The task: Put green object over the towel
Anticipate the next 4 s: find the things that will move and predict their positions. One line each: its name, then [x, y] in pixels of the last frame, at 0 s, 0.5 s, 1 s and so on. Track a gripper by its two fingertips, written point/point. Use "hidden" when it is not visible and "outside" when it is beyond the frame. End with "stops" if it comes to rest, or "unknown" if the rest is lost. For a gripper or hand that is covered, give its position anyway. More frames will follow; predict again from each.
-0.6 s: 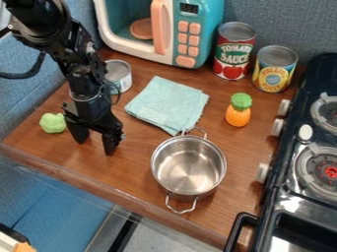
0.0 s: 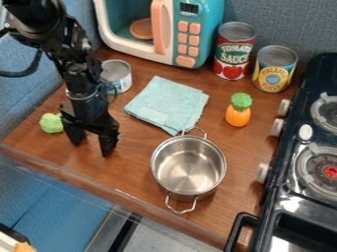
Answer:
light green toy vegetable: [53, 123] [51, 123] [50, 122] [48, 122] [50, 120] [88, 98] [118, 94] [140, 97] [153, 99]
black robot gripper: [77, 145]/[106, 156] [64, 138]/[93, 149] [51, 132]/[79, 141] [37, 125]/[66, 133] [38, 122]/[66, 128] [76, 100]/[104, 107] [105, 94]/[134, 101] [127, 94]/[156, 102] [140, 94]/[169, 102]

